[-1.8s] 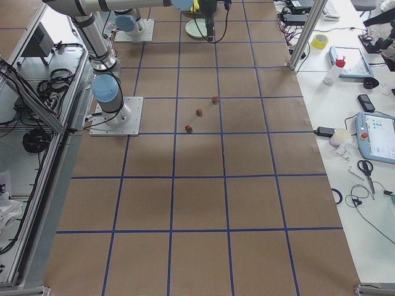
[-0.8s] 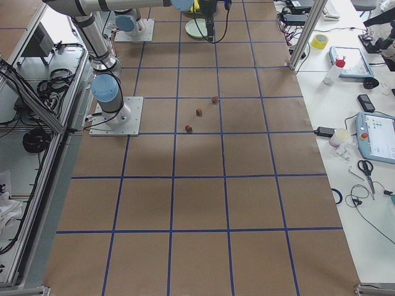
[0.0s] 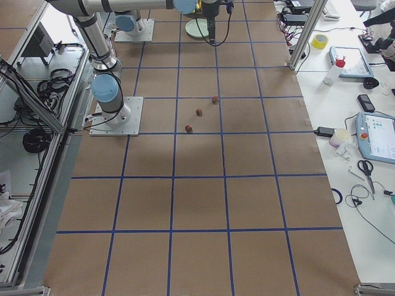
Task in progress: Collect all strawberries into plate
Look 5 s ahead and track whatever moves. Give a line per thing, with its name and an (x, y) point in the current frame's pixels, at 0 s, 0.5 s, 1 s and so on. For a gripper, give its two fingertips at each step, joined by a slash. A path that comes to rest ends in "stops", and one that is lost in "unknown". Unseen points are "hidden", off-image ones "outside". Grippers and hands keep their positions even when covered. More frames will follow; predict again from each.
red strawberry: (215, 100) (215, 100) (215, 100) (215, 100) (215, 100) (215, 100) (214, 93) (211, 79) (209, 65) (208, 63) hidden
robot's right gripper: (211, 32)/(212, 43) (215, 46)/(215, 58) (216, 70)/(217, 82) (215, 87)/(216, 99) (215, 93)/(215, 105) (214, 96)/(213, 106) (215, 98)/(215, 103) (217, 84)/(216, 88) (210, 65)/(209, 69) (209, 62)/(208, 66) (210, 62)/(208, 67)

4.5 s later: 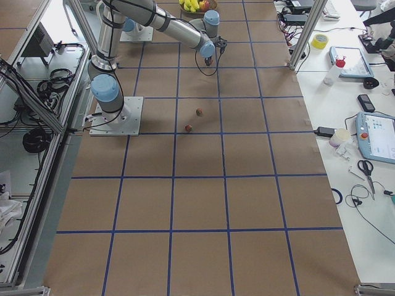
red strawberry: (199, 112) (199, 112) (199, 112) (199, 112) (199, 112) (199, 112) (199, 112) (199, 112) (199, 112) (199, 106) (200, 92)
robot's right gripper: (209, 62)/(208, 66) (210, 61)/(208, 67) (211, 57)/(208, 67) (211, 66)/(210, 77) (204, 87)/(207, 99) (199, 101)/(201, 113) (197, 105)/(199, 116) (198, 107)/(200, 117) (198, 109)/(200, 117) (199, 110)/(200, 114) (201, 91)/(201, 95)

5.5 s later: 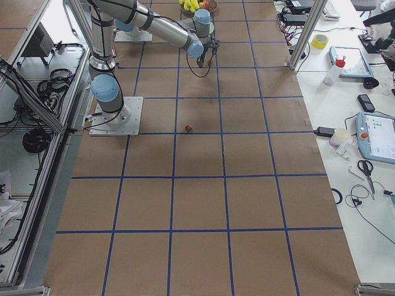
red strawberry: (199, 64) (197, 56) (196, 52) (198, 53) (199, 54) hidden hidden hidden hidden (200, 55) (200, 55)
robot's right gripper: (202, 63)/(201, 67) (198, 50)/(196, 54) (199, 53)/(197, 56) (200, 54)/(198, 57) (201, 51)/(197, 58) (203, 52)/(199, 61) (203, 68)/(202, 78) (199, 91)/(201, 102) (197, 113)/(199, 126) (190, 119)/(193, 132) (188, 123)/(190, 134)

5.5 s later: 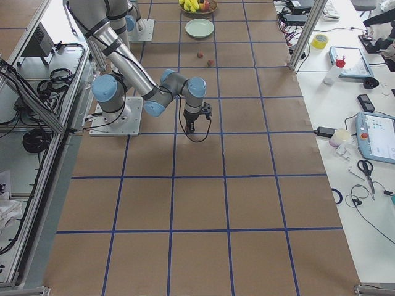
red strawberry: (188, 128) (195, 119) (196, 98) (195, 69) (193, 55) (191, 47) stops
robot's left gripper: outside/(202, 4) outside/(202, 4) outside/(203, 2) outside/(204, 1) outside/(204, 1) outside/(206, 0) outside outside outside outside (202, 7)/(204, 15)
robot's right gripper: (187, 126)/(188, 134) (191, 124)/(192, 128) (201, 95)/(200, 99) (199, 67)/(198, 71) (194, 50)/(192, 54) (194, 44)/(192, 48) (193, 46)/(191, 50) (194, 44)/(190, 51) (194, 38)/(189, 48) (204, 36)/(200, 47) (205, 38)/(205, 50)

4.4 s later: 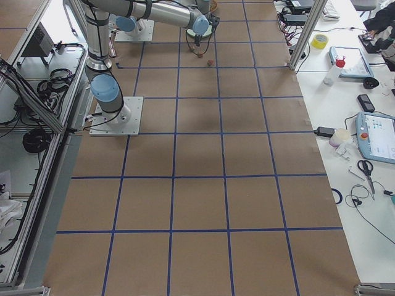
robot's left gripper: outside (203, 3)/(204, 11) (199, 23)/(199, 31) (193, 36)/(193, 43) (191, 42)/(190, 49) (190, 45)/(190, 51) (193, 45)/(193, 48) (204, 27)/(204, 31) (205, 23)/(206, 27) (202, 25)/(204, 29) (204, 26)/(208, 34)
robot's right gripper: (202, 35)/(198, 46) (206, 39)/(204, 51) (211, 27)/(212, 39) (211, 19)/(213, 30) (219, 22)/(218, 34) (216, 26)/(217, 38) (209, 28)/(209, 39) (208, 29)/(208, 40) (212, 32)/(212, 45) (206, 29)/(208, 43) (207, 29)/(208, 42)

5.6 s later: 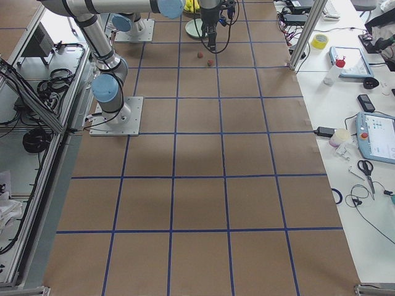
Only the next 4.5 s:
red strawberry: (200, 55) (200, 55) (200, 55) (201, 47) (202, 38) (204, 28) (203, 28) hidden hidden hidden
robot's left gripper: (203, 39)/(208, 46) (198, 46)/(205, 53) (195, 49)/(202, 56) (197, 54)/(200, 57) (208, 44)/(210, 46) (212, 27)/(213, 30) (203, 26)/(204, 29) (204, 23)/(208, 31) (209, 30)/(214, 38) (207, 44)/(215, 50)

